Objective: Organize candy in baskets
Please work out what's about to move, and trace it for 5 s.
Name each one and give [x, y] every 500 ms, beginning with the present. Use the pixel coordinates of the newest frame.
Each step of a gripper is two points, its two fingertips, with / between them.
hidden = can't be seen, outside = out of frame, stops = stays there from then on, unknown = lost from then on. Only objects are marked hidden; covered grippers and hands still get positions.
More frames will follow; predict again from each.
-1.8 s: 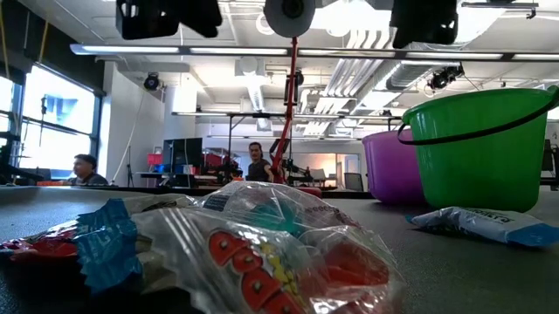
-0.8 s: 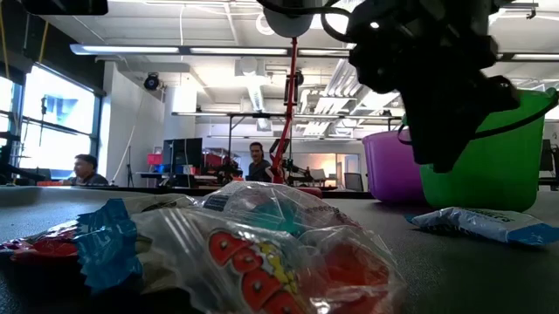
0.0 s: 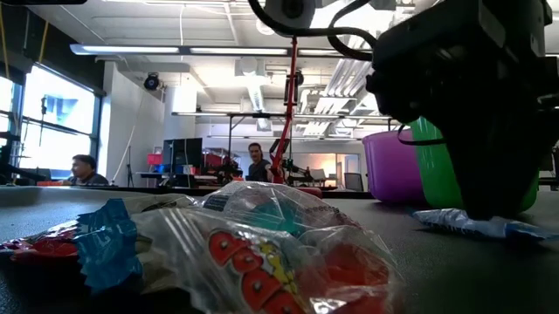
white and blue candy bar: [485, 224] [479, 224] [456, 220] [434, 193] [411, 167] [403, 92] [383, 58] [370, 54] [370, 59] [377, 68] [375, 65]
left gripper: outside outside outside outside outside outside [115, 55]/[122, 54] [173, 80]/[184, 75] [191, 96]/[202, 94] [196, 100]/[205, 102] [204, 102]/[211, 102]
right gripper: [479, 219]/[507, 216] [472, 224]/[501, 216] [454, 224]/[473, 215] [432, 192]/[447, 186] [411, 160]/[421, 157] [406, 87]/[414, 83] [389, 54]/[395, 51] [373, 53]/[378, 51] [375, 59]/[378, 57] [378, 68]/[382, 65] [376, 63]/[380, 61]

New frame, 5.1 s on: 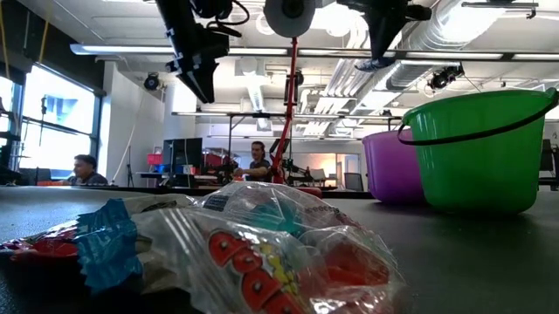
white and blue candy bar: [375, 64] [426, 56] [477, 54] hidden hidden hidden hidden hidden hidden hidden hidden
left gripper: [205, 103]/[212, 102] [192, 89]/[200, 88] [180, 76]/[188, 74] [166, 67]/[173, 65] [137, 53]/[144, 52] [114, 42]/[120, 41] outside outside outside outside outside
right gripper: [375, 62]/[379, 59] [425, 51]/[431, 48] [475, 47]/[482, 44] [469, 72]/[478, 75] [435, 54]/[445, 66] [399, 41]/[413, 62] [361, 45]/[381, 77] [328, 65]/[358, 102] [309, 118]/[348, 148] [299, 185]/[343, 203] [291, 212]/[330, 223]

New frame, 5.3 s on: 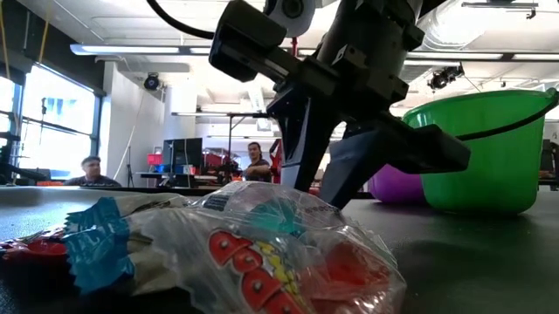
left gripper: outside outside outside outside outside [128, 33]/[136, 17] [140, 44]/[148, 30] [80, 27]/[87, 26] outside outside outside
right gripper: [287, 213]/[320, 222] [295, 212]/[311, 219] [277, 166]/[291, 171] outside outside outside outside outside outside outside outside

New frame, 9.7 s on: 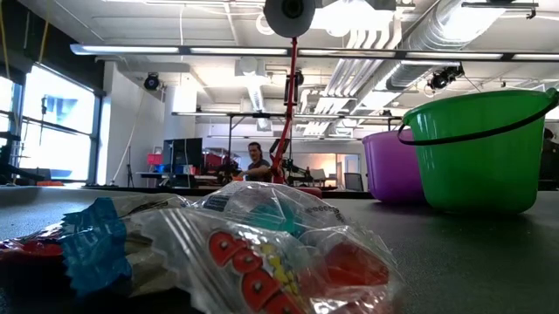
red candy packet: [40, 247] [40, 247] [40, 247] [40, 247] [40, 247] [40, 247] [40, 247] [40, 247] [40, 247] [40, 247] [65, 246]
blue-ended candy bar: [123, 242] [123, 242] [123, 242] [123, 242] [123, 242] [123, 242] [123, 242] [123, 242] [123, 242] [123, 242] [150, 238]
red gummy in clear wrapper: [275, 267] [275, 267] [275, 267] [275, 267] [275, 267] [275, 267] [275, 267] [275, 267] [275, 267] [275, 267] [287, 268]
teal gummy in clear wrapper: [274, 218] [274, 218] [274, 218] [274, 218] [274, 218] [274, 218] [274, 218] [274, 218] [274, 218] [274, 218] [288, 219]
left gripper: outside outside outside outside outside outside outside outside outside [12, 192]/[28, 188] [49, 203]/[68, 198]

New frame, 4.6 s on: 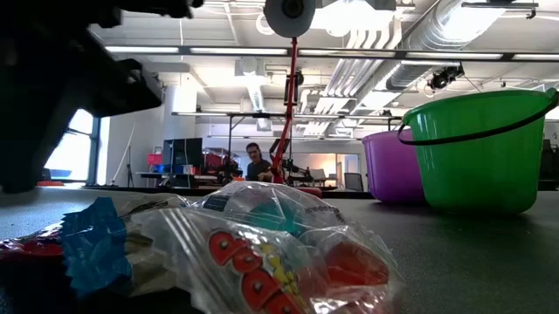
red candy packet: [40, 247] [71, 246] [102, 246] [133, 245] [163, 241] [183, 238] [190, 235] [190, 235] [192, 235] [200, 234] [203, 231]
blue-ended candy bar: [123, 242] [156, 237] [190, 233] [223, 229] [283, 224] [307, 222] [307, 222] [307, 222] [308, 221] [313, 221] [314, 221]
red gummy in clear wrapper: [275, 267] [291, 268] [306, 269] [321, 270] [371, 273] [391, 275] stops
teal gummy in clear wrapper: [274, 218] [292, 219] [309, 220] [327, 221] [396, 228] [424, 230] stops
left gripper: [12, 192]/[28, 188] [58, 206]/[78, 201] [104, 220]/[129, 215] [150, 234]/[179, 229] [176, 231]/[191, 227] [196, 184]/[206, 180] [202, 136]/[220, 136] [192, 128]/[231, 139] [188, 138]/[239, 153] [200, 224]/[238, 207] [222, 256]/[240, 234]

